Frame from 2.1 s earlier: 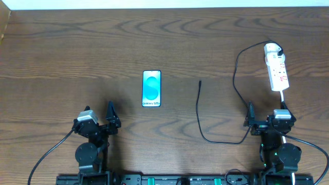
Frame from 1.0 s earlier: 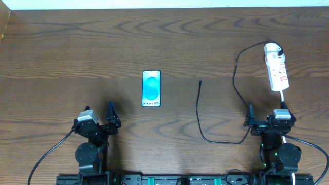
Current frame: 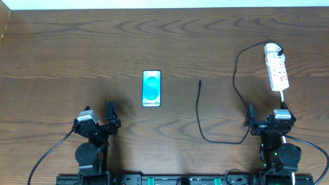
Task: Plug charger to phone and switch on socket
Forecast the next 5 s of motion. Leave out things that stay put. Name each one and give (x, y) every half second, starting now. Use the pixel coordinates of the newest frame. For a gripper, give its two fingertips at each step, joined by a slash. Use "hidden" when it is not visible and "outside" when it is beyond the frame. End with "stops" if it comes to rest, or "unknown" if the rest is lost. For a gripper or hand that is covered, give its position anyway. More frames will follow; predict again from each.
robot's left gripper: (89, 107)/(110, 103) (89, 107)/(110, 103) (87, 107)/(112, 102) (87, 107)/(112, 102) (87, 107)/(112, 102) (88, 107)/(113, 103) (82, 97)/(111, 95) (77, 78)/(107, 75) (82, 55)/(112, 54) (110, 57)/(136, 59) (114, 60)/(139, 61)

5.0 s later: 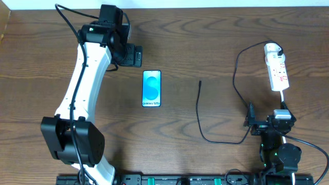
robot's left gripper: (113, 59)/(139, 61) (128, 71)/(151, 73) (131, 75)/(154, 77) (135, 80)/(158, 81) (139, 83)/(162, 84) (140, 84)/(162, 85) (140, 85)/(162, 85) (140, 89)/(162, 89) stops

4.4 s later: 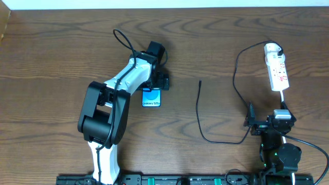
blue-screen smartphone: (152, 88) (152, 88) (152, 88) (152, 88) (152, 88) (152, 88) (151, 89) (151, 85) (152, 77) (155, 71) (153, 65)
robot's left gripper: (141, 89)/(163, 89) (141, 89)/(163, 89) (143, 89)/(161, 89) (144, 89)/(160, 89) (144, 89)/(160, 89) (144, 89)/(160, 89) (144, 89)/(160, 89) (142, 87)/(159, 87) (145, 77)/(162, 77) (147, 73)/(163, 65) (151, 71)/(155, 54)

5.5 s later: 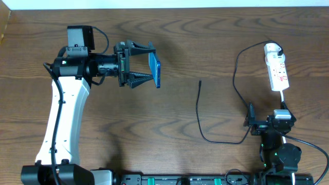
blue-screen smartphone: (154, 65) (155, 65) (155, 65) (155, 65) (155, 65) (155, 65) (155, 65) (154, 65) (148, 64) (143, 63) (138, 63)
robot's left gripper: (154, 74)/(155, 51) (154, 74)/(155, 51) (154, 74)/(155, 51) (154, 74)/(155, 51) (155, 74)/(154, 51) (155, 74)/(154, 51) (155, 74)/(154, 51) (154, 74)/(154, 51) (148, 71)/(152, 52) (139, 69)/(146, 52) (135, 70)/(141, 52)
robot's right gripper: (251, 103)/(281, 103) (251, 103)/(281, 103) (251, 103)/(281, 103) (251, 103)/(281, 103) (251, 103)/(281, 103) (251, 103)/(281, 103) (251, 103)/(281, 103) (251, 102)/(281, 103) (251, 102)/(281, 103) (256, 99)/(288, 100) (256, 79)/(287, 77)

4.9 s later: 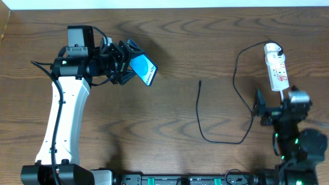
blue-screen smartphone: (139, 63) (133, 63) (150, 69) (158, 73) (167, 77) (175, 78) (179, 80) (180, 80) (181, 80) (188, 75) (199, 65)
robot's left gripper: (136, 70)/(143, 52) (134, 72)/(139, 52) (147, 77)/(153, 58) (156, 81)/(161, 62) (165, 83)/(171, 64) (171, 85)/(178, 66) (175, 87)/(182, 68) (175, 87)/(181, 68) (176, 88)/(183, 69) (175, 90)/(183, 67) (172, 80)/(180, 57)
robot's right gripper: (258, 87)/(291, 85) (235, 53)/(253, 50) (219, 55)/(226, 64) (192, 72)/(200, 74) (182, 82)/(191, 81) (178, 85)/(188, 83) (180, 82)/(188, 81) (182, 80)/(187, 79) (180, 82)/(181, 82) (181, 81)/(181, 81) (206, 69)/(206, 69)

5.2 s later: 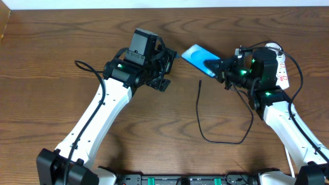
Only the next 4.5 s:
blue-screen smartphone: (204, 61) (194, 58) (190, 56) (189, 54) (189, 53) (186, 55) (186, 55) (187, 54) (149, 50) (143, 61)
robot's left gripper: (170, 79)/(178, 56) (169, 63)/(175, 42) (171, 58)/(176, 38) (172, 55)/(177, 36) (173, 52)/(176, 39) (174, 47)/(176, 41) (175, 44)/(175, 43) (174, 44)/(174, 43) (143, 34)/(143, 34) (150, 41)/(150, 40)
robot's right gripper: (205, 63)/(205, 63) (194, 57)/(194, 58) (190, 57)/(190, 57) (190, 54)/(190, 54) (188, 54)/(188, 54) (186, 55)/(186, 55) (186, 55)/(185, 56) (188, 43)/(180, 69) (189, 54)/(191, 72) (194, 75)/(209, 88)

